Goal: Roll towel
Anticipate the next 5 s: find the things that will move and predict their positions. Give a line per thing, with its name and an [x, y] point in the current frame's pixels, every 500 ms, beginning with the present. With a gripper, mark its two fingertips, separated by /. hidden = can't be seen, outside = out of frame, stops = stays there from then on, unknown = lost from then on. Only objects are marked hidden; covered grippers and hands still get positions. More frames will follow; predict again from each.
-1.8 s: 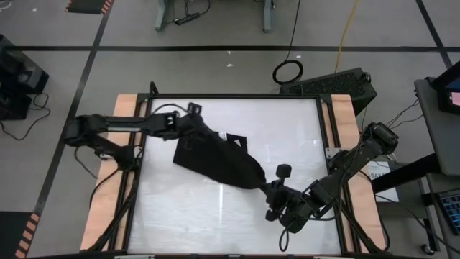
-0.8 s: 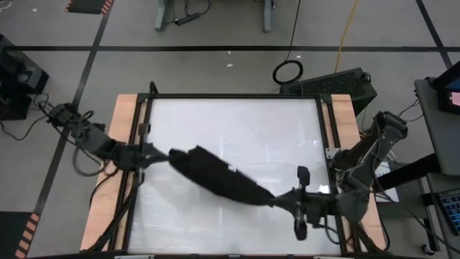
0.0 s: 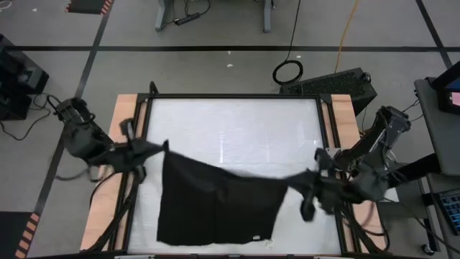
black towel: [216, 204] [222, 186] [226, 171] [227, 169] [227, 168] [227, 167] [227, 163] [225, 159] [222, 163] stops
robot's left gripper: [167, 148]/[167, 148] [189, 134]/[189, 134] [195, 121]/[195, 123] [196, 121]/[196, 128] [205, 158]/[204, 167] [206, 172]/[205, 180] [206, 159]/[205, 166] [204, 144]/[201, 151] [202, 140]/[199, 146] [202, 156]/[201, 164] [195, 159]/[194, 167]
robot's right gripper: [281, 180]/[281, 180] [266, 151]/[266, 151] [262, 138]/[263, 137] [271, 137]/[277, 130] [257, 159]/[260, 152] [256, 169]/[258, 162] [263, 175]/[266, 169] [255, 193]/[257, 187] [244, 209]/[245, 201] [253, 182]/[254, 176] [257, 175]/[259, 169]

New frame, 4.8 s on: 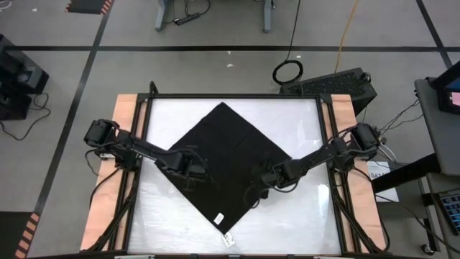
robot's left gripper: [199, 163]/[198, 171] [197, 151]/[196, 158] [204, 139]/[202, 146] [207, 144]/[205, 151] [198, 185]/[194, 193] [188, 210]/[184, 219] [190, 221]/[187, 230] [190, 221]/[187, 230] [190, 219]/[187, 226] [188, 222]/[188, 223] [186, 221]/[186, 221]
robot's right gripper: [253, 175]/[255, 169] [256, 185]/[258, 179] [252, 201]/[254, 196] [249, 204]/[249, 197] [262, 210]/[260, 204] [272, 215]/[270, 208] [284, 209]/[283, 202] [286, 206]/[285, 199] [285, 205]/[284, 198] [284, 204]/[284, 198] [288, 210]/[287, 203]

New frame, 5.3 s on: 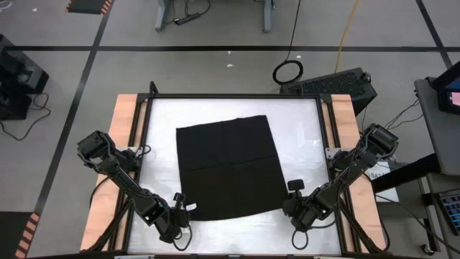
black towel: [229, 170] [230, 170] [230, 173] [232, 178] [235, 165] [234, 158] stops
robot's left gripper: [186, 221]/[186, 221] [186, 221]/[186, 221] [184, 220]/[184, 220] [178, 208]/[178, 208] [184, 174]/[184, 174] [187, 144]/[187, 144] [189, 138]/[189, 138] [186, 138]/[186, 138] [188, 128]/[189, 132] [189, 138]/[191, 146] [190, 156]/[191, 165]
robot's right gripper: [289, 208]/[288, 202] [287, 205]/[287, 204] [282, 214]/[282, 214] [284, 220]/[284, 220] [288, 183]/[288, 183] [281, 152]/[281, 152] [276, 140]/[276, 140] [277, 140]/[277, 140] [278, 136]/[279, 134] [277, 138]/[279, 134] [252, 146]/[253, 142]

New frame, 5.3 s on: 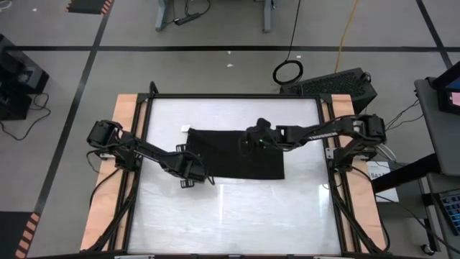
black towel: [234, 155] [234, 154] [231, 154] [229, 156] [231, 158] [232, 160] [231, 164] [229, 168] stops
robot's left gripper: [189, 159]/[190, 168] [188, 163]/[188, 172] [184, 162]/[185, 171] [188, 159]/[188, 167] [188, 152]/[189, 160] [190, 149]/[191, 158] [194, 142]/[195, 151] [200, 132]/[202, 140] [197, 153]/[198, 162] [198, 161]/[200, 170] [200, 155]/[201, 163]
robot's right gripper: [243, 142]/[245, 138] [246, 140]/[248, 137] [244, 141]/[245, 138] [243, 158]/[244, 154] [248, 162]/[249, 158] [267, 165]/[268, 161] [266, 185]/[267, 181] [257, 198]/[258, 194] [260, 180]/[261, 176] [268, 171]/[269, 167] [268, 182]/[270, 178]

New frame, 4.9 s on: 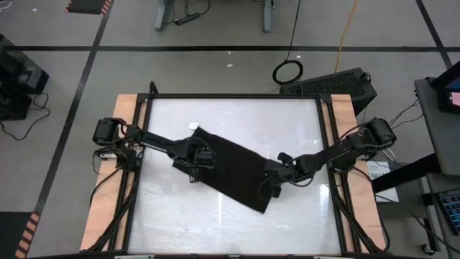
robot's left gripper: [198, 157]/[199, 166] [207, 142]/[207, 151] [210, 127]/[211, 136] [211, 151]/[211, 160] [211, 163]/[212, 172] [212, 156]/[213, 164] [220, 149]/[220, 158] [218, 154]/[217, 163] [214, 178]/[211, 188] [212, 209]/[207, 218] [209, 212]/[205, 221]
robot's right gripper: [268, 179]/[270, 175] [264, 197]/[266, 193] [250, 208]/[251, 204] [252, 200]/[252, 195] [252, 183]/[253, 179] [252, 188]/[253, 184] [249, 198]/[250, 193] [252, 192]/[253, 187] [252, 203]/[251, 196] [255, 221]/[253, 212] [258, 226]/[256, 216]

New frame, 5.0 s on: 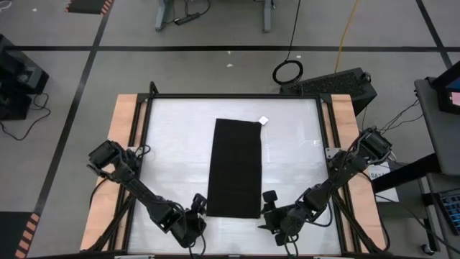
black towel: [236, 168] [236, 168] [236, 168] [237, 168] [237, 168] [237, 168] [238, 169] [239, 174] stops
robot's left gripper: [209, 212]/[205, 221] [212, 210]/[208, 217] [211, 211]/[210, 213] [212, 211]/[212, 211] [212, 211]/[212, 211] [212, 211]/[212, 211] [210, 212]/[210, 212] [212, 224]/[212, 224] [213, 220]/[213, 220] [214, 213]/[214, 213] [214, 209]/[214, 209]
robot's right gripper: [258, 226]/[256, 216] [258, 226]/[256, 217] [258, 225]/[255, 216] [261, 226]/[258, 217] [257, 219]/[255, 210] [257, 214]/[257, 214] [258, 217]/[258, 217] [260, 228]/[260, 228] [259, 230]/[259, 230] [260, 222]/[260, 222] [261, 215]/[261, 215]

